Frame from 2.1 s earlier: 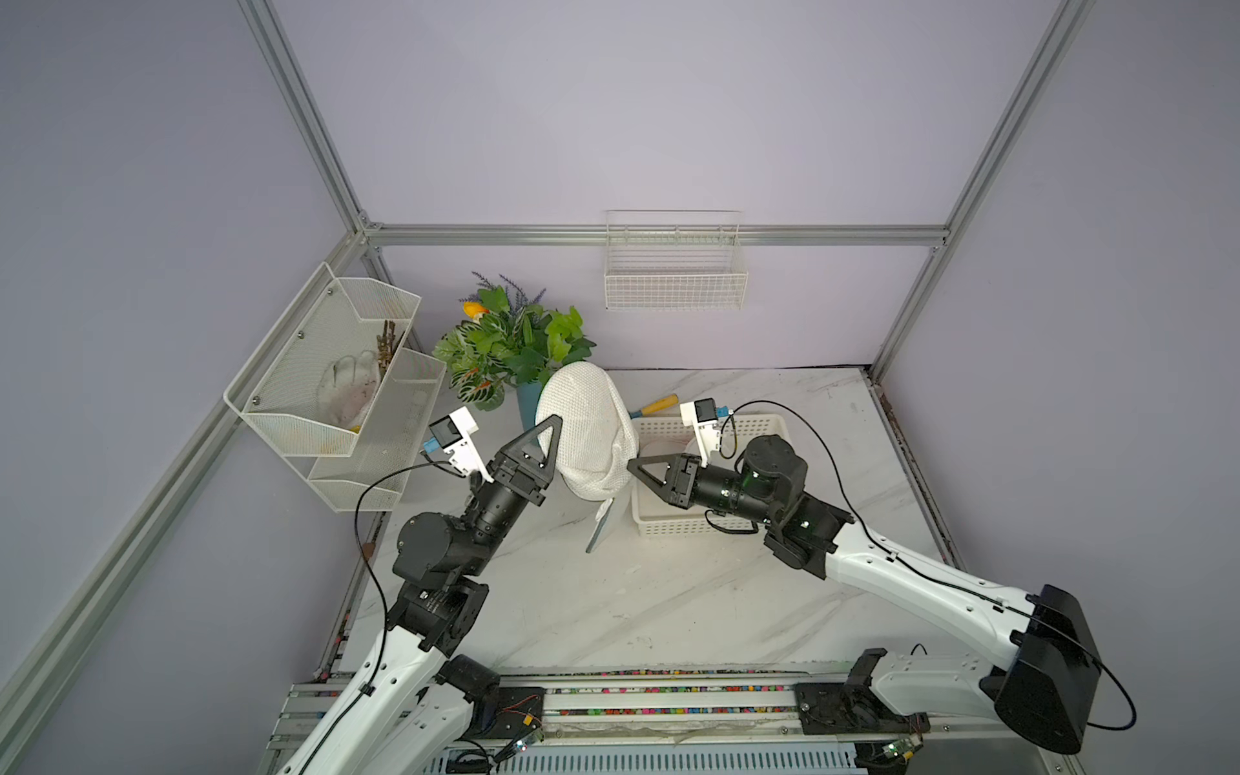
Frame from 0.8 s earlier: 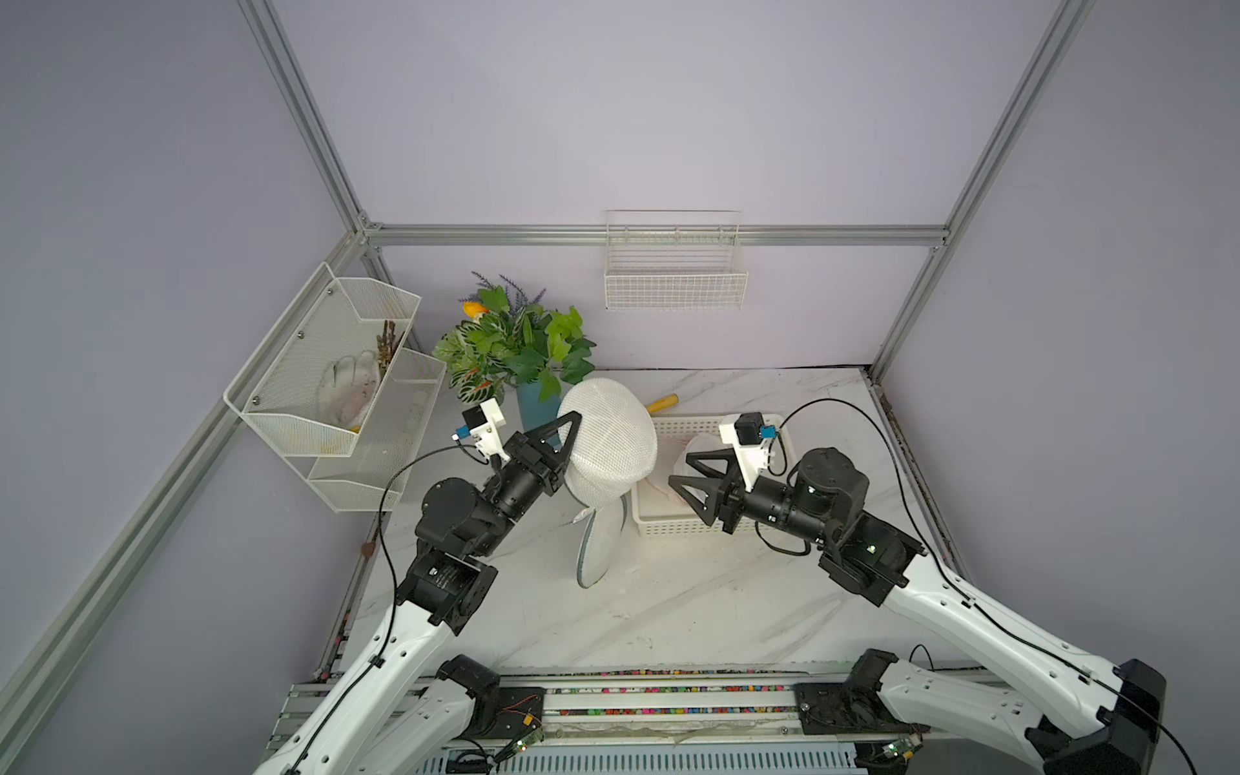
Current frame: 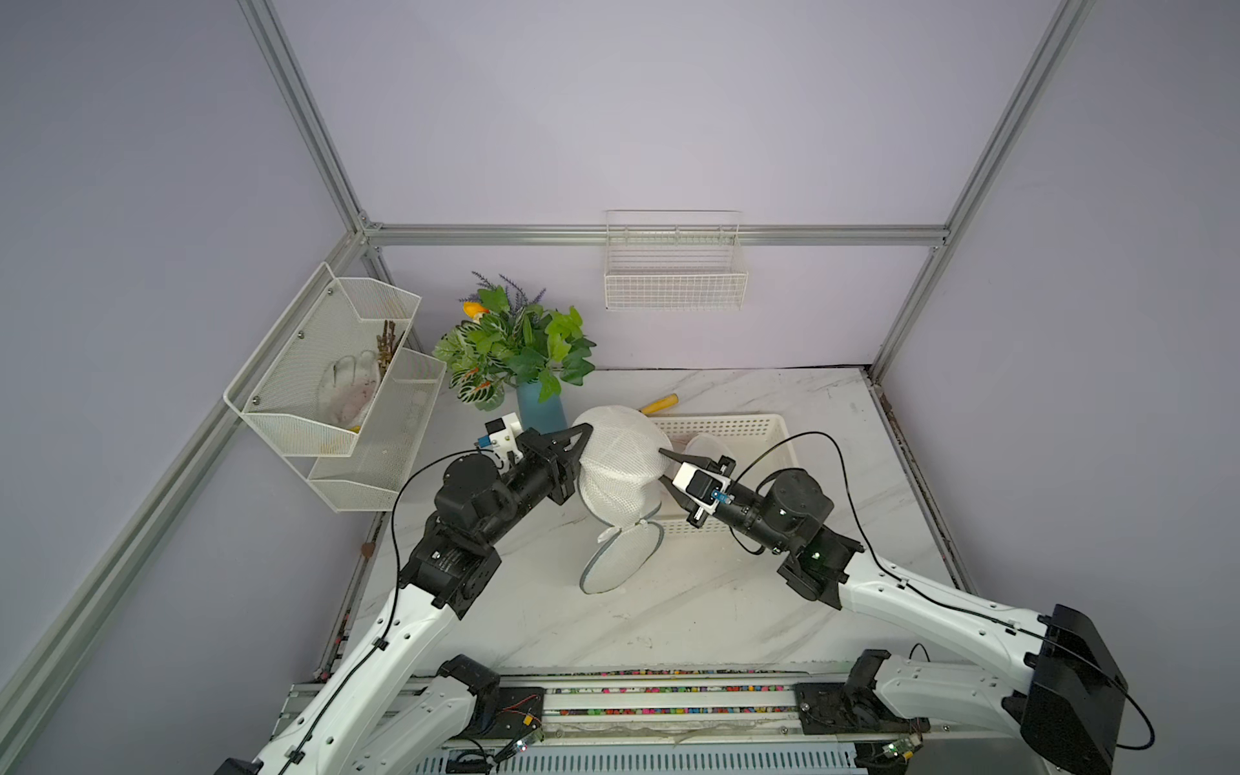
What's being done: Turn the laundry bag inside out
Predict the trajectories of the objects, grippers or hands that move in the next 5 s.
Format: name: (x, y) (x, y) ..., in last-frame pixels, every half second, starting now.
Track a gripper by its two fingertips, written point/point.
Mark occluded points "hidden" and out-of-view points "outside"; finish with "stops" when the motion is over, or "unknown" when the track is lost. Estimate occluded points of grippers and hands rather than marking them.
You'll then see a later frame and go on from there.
white mesh laundry bag with gray trim: (622, 488) (623, 488) (622, 487) (617, 483) (613, 477) (608, 475) (604, 473) (601, 505) (594, 503) (588, 494) (585, 489)
robot's left gripper: (591, 430)/(591, 429) (552, 452)/(548, 418) (544, 475)/(576, 490) (596, 492)/(618, 530) (613, 481)/(628, 507) (617, 485)/(626, 502) (621, 494)/(622, 496) (602, 483)/(603, 484) (599, 477)/(600, 477) stops
robot's right gripper: (650, 470)/(660, 452) (650, 449)/(652, 445) (656, 431)/(658, 428) (645, 441)/(648, 438) (639, 439)/(641, 436) (632, 434)/(635, 432) (629, 433)/(632, 430) (644, 457)/(669, 448) (616, 500)/(627, 502) (610, 484)/(621, 487) (612, 474)/(620, 476)

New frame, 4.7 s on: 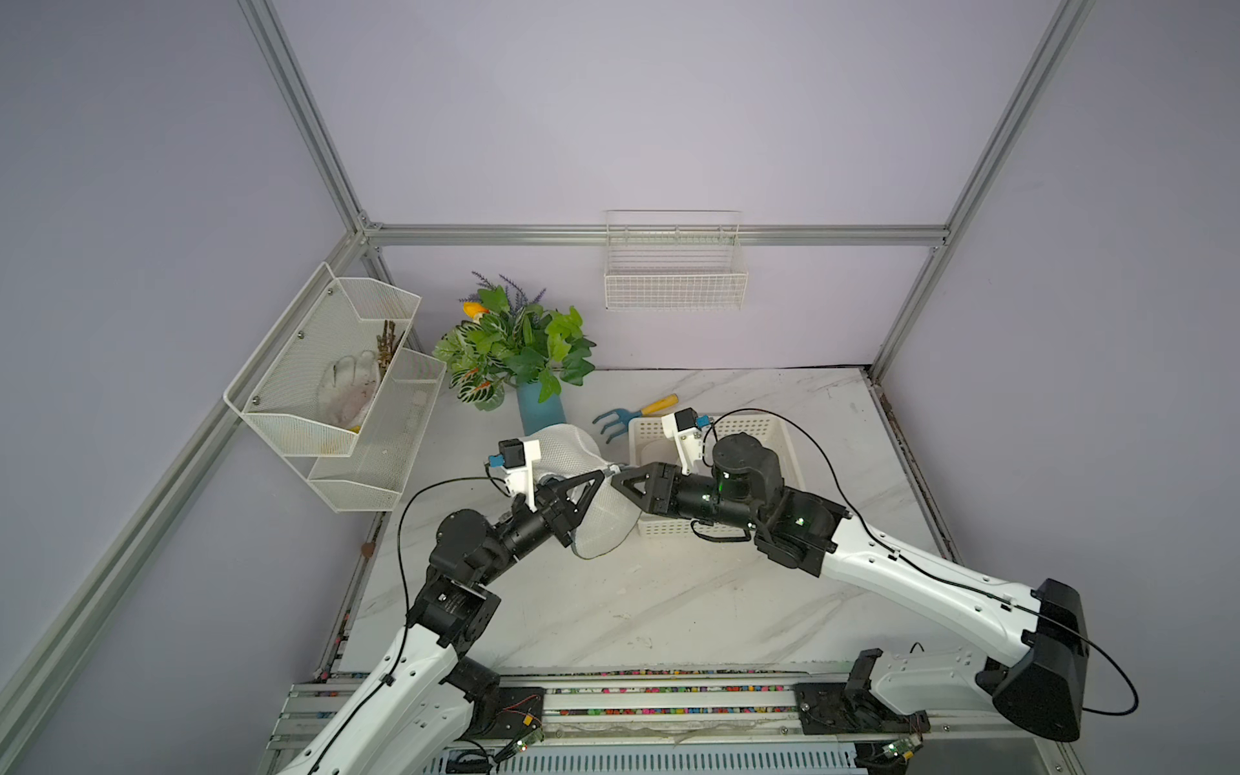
white mesh laundry bag with gray trim: (585, 490) (586, 490) (592, 496) (597, 497) (595, 497) (593, 496) (596, 501) (593, 501) (602, 498) (630, 489) (626, 503)
robot's left gripper: (600, 473)/(601, 474) (601, 472)/(602, 472) (602, 474)/(603, 475) (603, 476)/(604, 477) (604, 477)/(605, 478) (605, 478)/(606, 479) (606, 480)/(607, 481) (597, 479)/(598, 480) (570, 484)/(598, 496) (555, 520)/(586, 527) (562, 479)/(596, 517)
robot's right gripper: (613, 481)/(624, 484) (614, 472)/(617, 473) (616, 471)/(620, 472) (626, 466)/(635, 470) (618, 481)/(624, 484) (620, 475)/(623, 477) (624, 470)/(625, 471) (648, 471)/(649, 471) (638, 466)/(639, 467) (639, 449)/(640, 449) (622, 477)/(623, 476)

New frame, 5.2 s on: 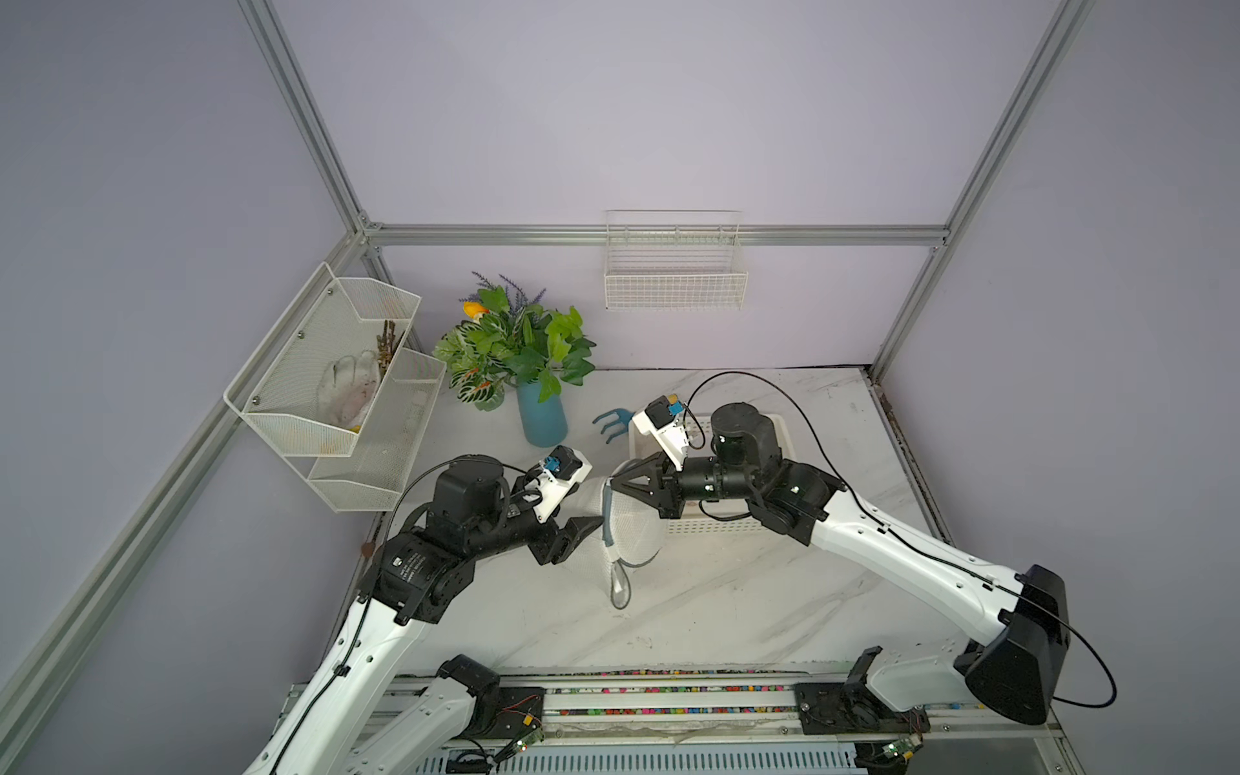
white mesh laundry bag with gray trim: (626, 523) (604, 523) (597, 508) (595, 503) (593, 499) (601, 499) (618, 500) (627, 508) (609, 523) (601, 516) (593, 504)
robot's left gripper: (578, 488)/(602, 520) (571, 485)/(602, 518) (573, 496)/(595, 512) (577, 486)/(600, 503) (583, 488)/(596, 496) (588, 495)/(590, 496) (582, 500)/(583, 501) (576, 493)/(600, 515) (586, 493)/(607, 515) (580, 488)/(604, 510) (582, 494)/(592, 502)
robot's right gripper: (612, 485)/(613, 484) (604, 479)/(606, 478) (593, 481)/(595, 480) (592, 476)/(593, 475) (586, 479)/(588, 478) (598, 469)/(600, 468) (642, 460)/(644, 460) (626, 475)/(627, 475) (604, 493)/(605, 492) (593, 488)/(595, 488) (591, 483)/(593, 482)

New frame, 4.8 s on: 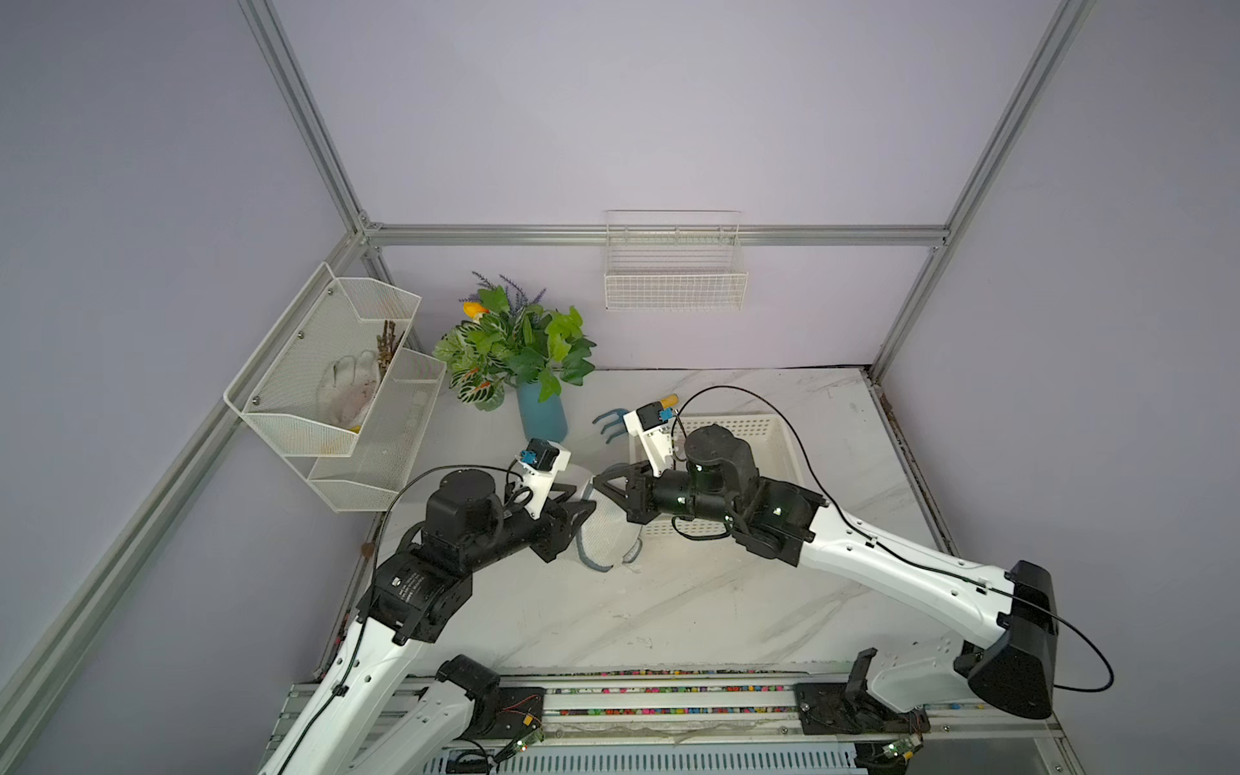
white mesh laundry bag with gray trim: (597, 512) (587, 492) (599, 482) (658, 476) (609, 511) (605, 530) (615, 518) (644, 505) (623, 526) (607, 531) (596, 520)
robot's left gripper: (576, 490)/(595, 505) (587, 495)/(589, 497) (582, 496)/(583, 497) (572, 489)/(598, 509) (583, 497)/(602, 515) (595, 510)/(596, 512) (589, 503)/(590, 504) (572, 488)/(596, 510) (584, 496)/(601, 514) (590, 505)/(595, 510) (591, 507)/(593, 508)
robot's right gripper: (594, 484)/(595, 483) (595, 475)/(597, 475) (656, 453)/(657, 453) (641, 457)/(643, 457) (603, 496)/(605, 495) (601, 500)/(602, 499) (646, 471)/(648, 470) (643, 468)/(645, 468) (602, 501)/(604, 499) (599, 497)/(601, 496) (608, 488)/(610, 487)

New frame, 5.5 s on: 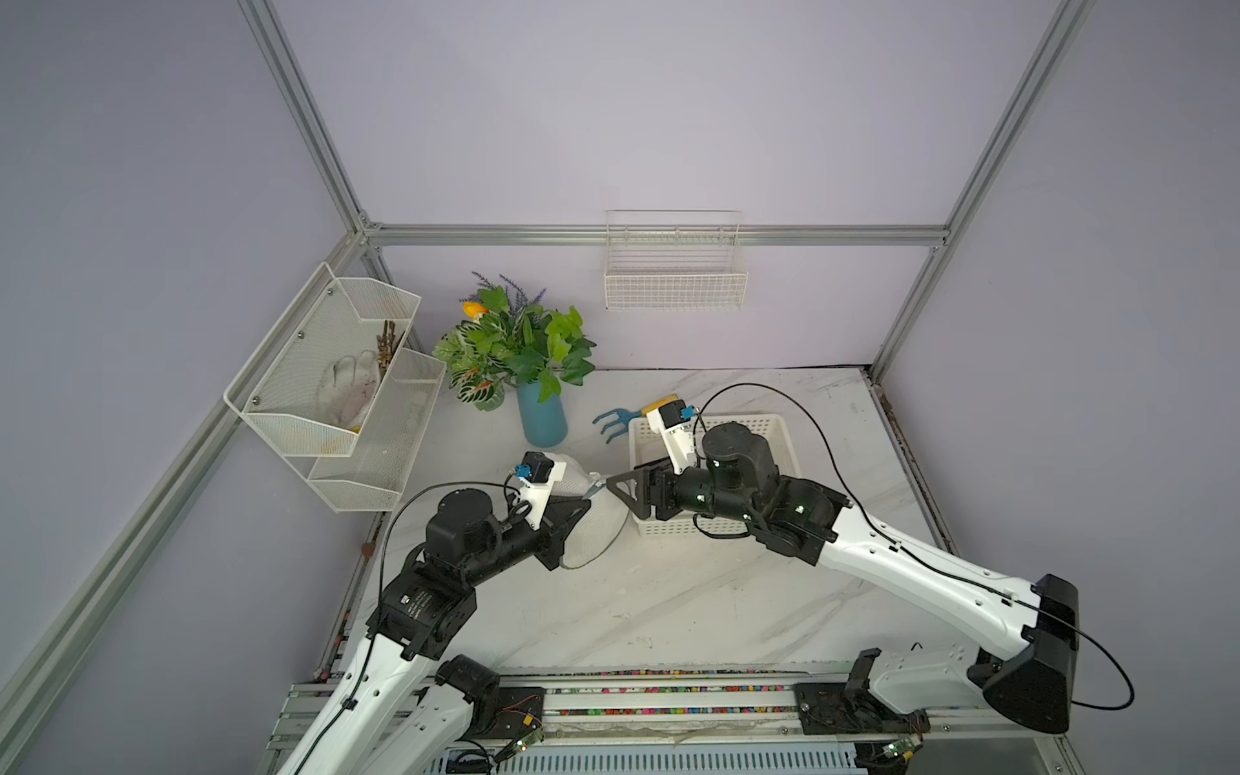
white mesh laundry bag with gray trim: (585, 510) (587, 488) (565, 491) (550, 504) (544, 515) stops
white mesh laundry bag with pink trim: (690, 469) (690, 469) (690, 469) (690, 469) (690, 469) (690, 469) (690, 469) (677, 425) (660, 421) (664, 439) (664, 470)
robot's left gripper: (588, 501)/(589, 502) (567, 468)/(568, 468) (539, 484)/(541, 479) (500, 539)/(518, 508) (469, 520)/(507, 488) (476, 474)/(514, 462) (495, 470)/(526, 465) (519, 455)/(549, 463) (577, 436)/(608, 483) (639, 439)/(660, 487) (653, 430)/(668, 465)
robot's right gripper: (609, 481)/(636, 471) (665, 483)/(692, 484) (666, 482)/(692, 484) (666, 485)/(693, 487) (675, 480)/(705, 482) (671, 472)/(693, 472) (690, 468)/(692, 468) (695, 417)/(697, 417) (694, 407)/(696, 407) (688, 433)/(690, 433) (691, 454)/(692, 453)

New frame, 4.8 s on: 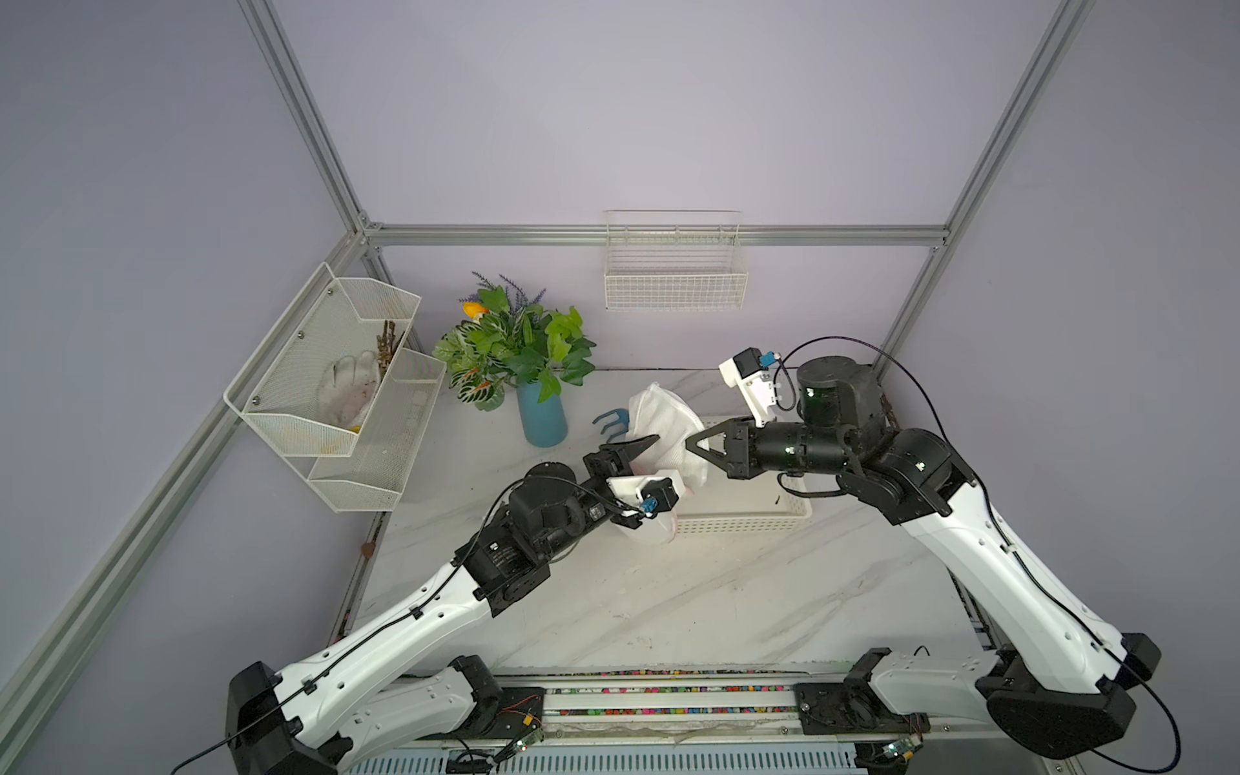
white mesh laundry bag with pink trim: (663, 457) (666, 488) (669, 515) (672, 542) (671, 536) (671, 529) (674, 520) (678, 512) (681, 510) (676, 511) (670, 501)
robot's left gripper: (656, 437)/(671, 474) (648, 425)/(667, 467) (662, 446)/(675, 491) (674, 462)/(682, 503) (681, 475)/(685, 501) (679, 481)/(681, 491) (664, 488)/(665, 490) (656, 462)/(657, 463) (657, 462)/(659, 463) (654, 462)/(655, 464) (656, 473)/(657, 475)
robot's right gripper: (688, 444)/(689, 444) (688, 470)/(690, 469) (684, 512)/(685, 511) (692, 522)/(693, 520) (698, 513)/(699, 510) (704, 499)/(705, 497) (715, 481)/(744, 450) (690, 514)/(710, 486) (686, 485)/(705, 464) (695, 465)/(697, 463) (718, 434)/(721, 432)

